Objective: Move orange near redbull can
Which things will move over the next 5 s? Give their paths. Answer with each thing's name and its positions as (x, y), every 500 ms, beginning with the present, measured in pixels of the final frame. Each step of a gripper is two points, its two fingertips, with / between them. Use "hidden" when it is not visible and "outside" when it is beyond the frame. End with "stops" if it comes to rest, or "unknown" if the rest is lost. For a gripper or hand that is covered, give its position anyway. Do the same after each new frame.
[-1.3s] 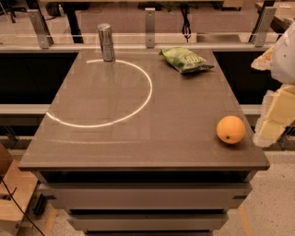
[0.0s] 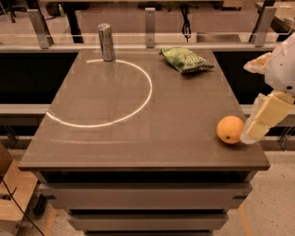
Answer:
orange: (231, 130) (231, 130) (231, 130) (231, 130) (231, 130) (231, 130) (230, 131) (226, 114) (222, 79) (221, 76) (208, 75)
robot gripper: (245, 140)/(244, 67) (244, 138)/(243, 67) (237, 141)/(236, 74) (230, 148)/(230, 86) (230, 157)/(233, 97) (227, 149)/(228, 114) (225, 146)/(226, 120) (221, 129)/(222, 103) (216, 94)/(218, 67) (215, 92)/(218, 65) (200, 89)/(206, 65)

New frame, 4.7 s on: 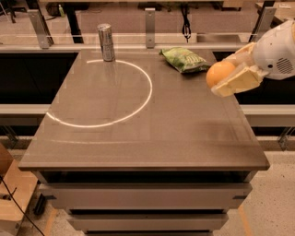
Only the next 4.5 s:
orange: (221, 76) (202, 71) (186, 60) (178, 60) (175, 62) (168, 64) (154, 64) (143, 63) (132, 61) (129, 59)
robot gripper: (214, 91)/(218, 64) (194, 85)/(200, 61) (176, 72)/(183, 50) (168, 71)/(176, 51) (166, 71)/(173, 53) (158, 73)/(166, 56) (145, 72)/(153, 56) (134, 70)/(142, 55) (123, 68)/(131, 53) (120, 66)/(128, 52)

